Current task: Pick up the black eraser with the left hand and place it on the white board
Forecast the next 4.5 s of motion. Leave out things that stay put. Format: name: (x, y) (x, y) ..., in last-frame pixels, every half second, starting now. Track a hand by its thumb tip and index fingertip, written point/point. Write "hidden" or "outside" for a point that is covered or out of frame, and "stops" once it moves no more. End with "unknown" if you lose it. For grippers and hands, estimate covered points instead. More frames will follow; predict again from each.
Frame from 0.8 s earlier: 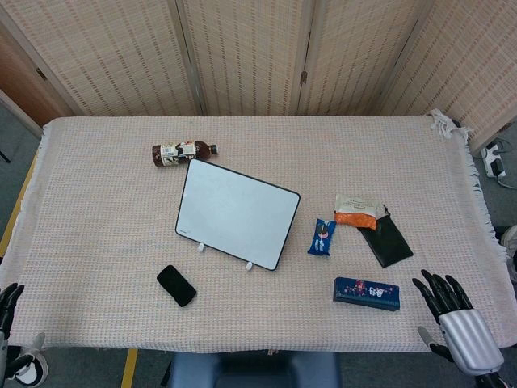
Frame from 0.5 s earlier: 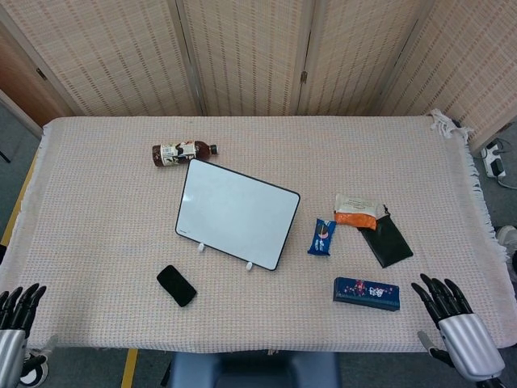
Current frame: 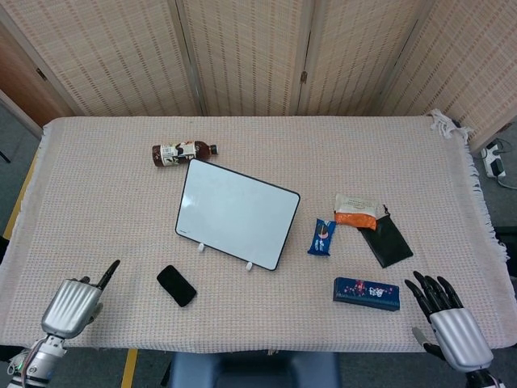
black eraser: (177, 285) (177, 285) (177, 285) (176, 288) (183, 278) (197, 250) (223, 228) (238, 221) stops
left robot hand: (101, 305)/(119, 261) (139, 289)/(159, 261) (165, 296)/(183, 273) (174, 301)/(190, 279) (178, 292)/(195, 271) (192, 266)/(205, 241) (221, 245)/(233, 220) (238, 238)/(248, 213) (246, 241)/(258, 216) (211, 252)/(224, 217)
right robot hand: (414, 329)/(406, 280) (418, 320)/(411, 272) (420, 321)/(413, 273) (421, 320)/(415, 273) (422, 321)/(417, 272) (424, 320)/(419, 271) (429, 316)/(427, 267) (435, 314)/(434, 264) (436, 314)/(435, 264) (432, 318)/(430, 268)

